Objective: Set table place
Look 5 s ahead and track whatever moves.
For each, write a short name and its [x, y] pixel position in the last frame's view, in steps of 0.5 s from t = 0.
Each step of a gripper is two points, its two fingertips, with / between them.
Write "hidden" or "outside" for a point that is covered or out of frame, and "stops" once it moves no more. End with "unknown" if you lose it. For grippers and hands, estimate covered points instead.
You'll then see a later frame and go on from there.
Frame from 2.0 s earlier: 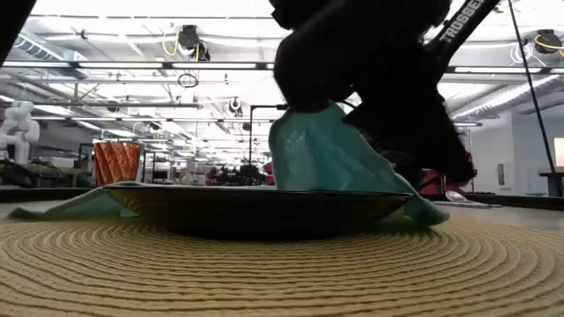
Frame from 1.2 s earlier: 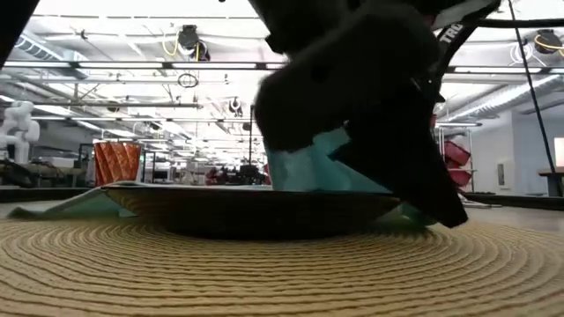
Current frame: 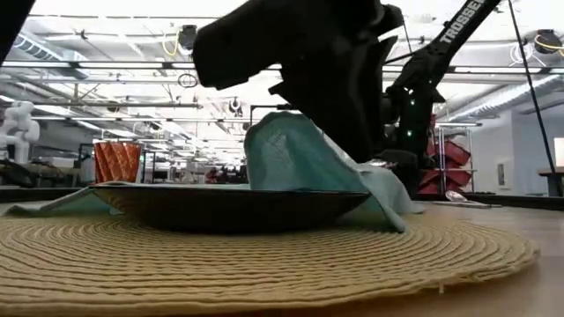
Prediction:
teal cloth napkin: [257, 176] [257, 178] [257, 178] [261, 181] [282, 172] [295, 154] [284, 143] [265, 138] [246, 132] [221, 137] [194, 148]
black plate: [230, 207] [230, 207] [230, 207] [239, 208] stops
left gripper: [363, 160]/[377, 153] [344, 186]/[363, 166] [350, 184]/[367, 165] [359, 187]/[369, 176] [370, 150]/[375, 144] [364, 88]/[368, 83] [336, 52]/[341, 48] [302, 32]/[307, 29] [268, 12]/[273, 10] [223, 33]/[228, 30] [171, 82]/[175, 77]
right gripper: [375, 176]/[379, 178] [375, 176]/[379, 178] [375, 176]/[379, 178] [375, 176]/[379, 178] [375, 171]/[379, 173] [364, 149]/[368, 151] [341, 135]/[346, 136] [315, 132]/[319, 134] [289, 129]/[293, 131] [272, 125]/[276, 127] [261, 121]/[265, 123]

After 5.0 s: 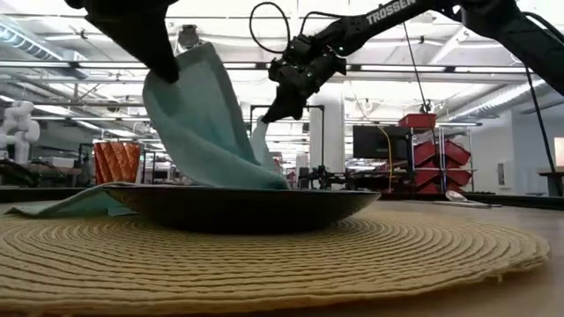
teal cloth napkin: [194, 148] [161, 177] [154, 182] [154, 182] [154, 182] [154, 182] [154, 182] [154, 182] [154, 183] [154, 184] [144, 180]
left gripper: [171, 82]/[175, 77] [170, 91]/[174, 86] [178, 85]/[183, 80] [194, 71]/[199, 66] [210, 57]/[215, 52] [191, 131]/[198, 126] [201, 166]/[207, 160] [203, 170]/[209, 165] [199, 184]/[205, 179] [195, 190]/[199, 185] [168, 165]/[173, 161]
right gripper: [261, 121]/[265, 123] [263, 124]/[269, 128] [289, 125]/[296, 130] [326, 124]/[333, 130] [362, 124]/[369, 130] [374, 125]/[380, 131] stops

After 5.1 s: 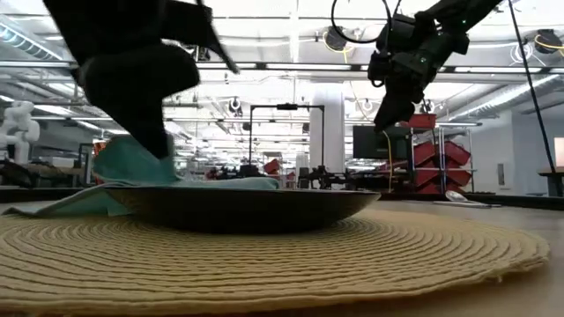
teal cloth napkin: [141, 179] [130, 179] [128, 184] [132, 191] [134, 195] stops
left gripper: [161, 158]/[167, 155] [112, 150]/[117, 146] [81, 154]/[87, 149] [51, 153]/[59, 147] [70, 146]/[79, 138] [88, 163]/[103, 146] outside [5, 171]/[19, 161] [0, 199]/[12, 190] [0, 211]/[21, 197] [0, 212]/[21, 198]
right gripper: [374, 126]/[380, 132] [376, 126]/[382, 132] [378, 126]/[384, 133] [378, 127]/[385, 133] [374, 123]/[386, 127] [342, 103]/[372, 101] [286, 113]/[308, 121] [245, 149]/[256, 168] [240, 152]/[253, 167] [241, 161]/[249, 176] [239, 172]/[247, 183]

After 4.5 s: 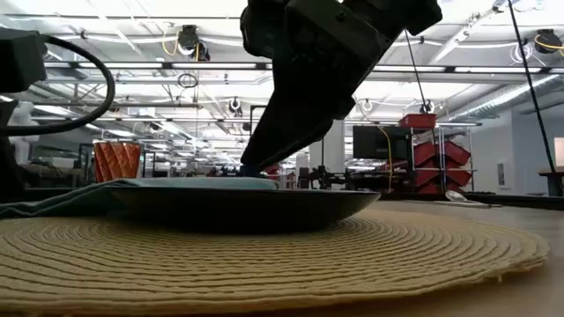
teal cloth napkin: [134, 195] [134, 195] [134, 195] [137, 194] [142, 194] [189, 166] [239, 123] [292, 96] [328, 98] [323, 107] [301, 120]
round woven yellow placemat: [255, 257] [255, 257] [255, 257] [257, 258] [262, 259] [266, 260] stops
left gripper: [0, 211]/[21, 197] [0, 212]/[21, 198] [0, 212]/[21, 199] [5, 212]/[21, 202] [13, 213]/[22, 206] [64, 130]/[71, 125] outside outside outside outside outside
right gripper: [241, 161]/[249, 176] [239, 172]/[247, 183] [236, 183]/[244, 190] [236, 188]/[244, 193] [238, 189]/[245, 193] [256, 136]/[262, 141] outside outside outside outside outside

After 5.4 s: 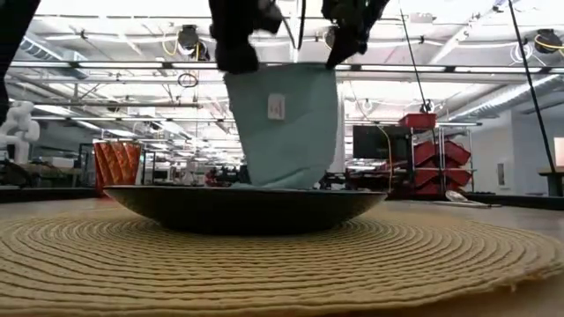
teal cloth napkin: [283, 130] [300, 140] [314, 126] [320, 125] [324, 129] [324, 129] [324, 129] [324, 129] [324, 129] [324, 126] [319, 122]
left gripper: [234, 74]/[240, 72] [240, 70]/[228, 62] [259, 64]/[201, 70] [309, 32]/[294, 44] [303, 105]/[289, 120] [300, 127]/[287, 142] [297, 129]/[284, 144] [306, 120]/[294, 136] [318, 109]/[308, 127] [323, 96]/[313, 110] [319, 66]/[313, 72]
right gripper: [326, 67]/[330, 69] [328, 69]/[333, 70] [339, 31]/[344, 33] [340, 25]/[345, 27] [345, 28]/[349, 31] [345, 29]/[350, 32] [344, 28]/[348, 31] [343, 29]/[347, 31] [341, 29]/[346, 32] [341, 31]/[346, 34] [343, 33]/[347, 36]

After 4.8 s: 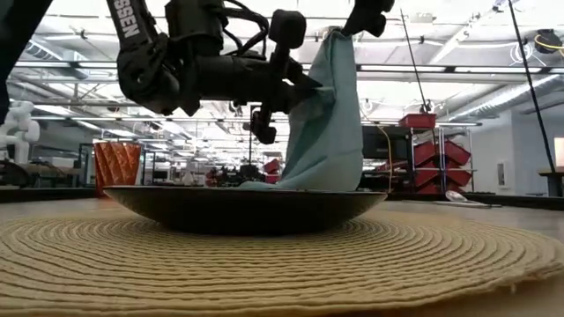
teal cloth napkin: [323, 123] [315, 121] [296, 102] [280, 93] [285, 109] [260, 123] [250, 139] [248, 147] [246, 151] [248, 153] [253, 162]
left gripper: [323, 85]/[316, 92] [313, 38]/[310, 42] [284, 0]/[282, 0] outside outside [253, 24]/[248, 27] [246, 65]/[241, 67] [238, 82]/[233, 84] [231, 89]/[227, 92] [227, 92]/[222, 96] [214, 117]/[210, 121]
right gripper: [342, 33]/[346, 35] [344, 34]/[348, 37] [355, 11]/[360, 14] outside [321, 15]/[325, 18] [300, 57]/[305, 59] [301, 82]/[305, 85] [302, 95]/[307, 97] [300, 100]/[304, 103] [310, 108]/[315, 110] [320, 126]/[325, 128]

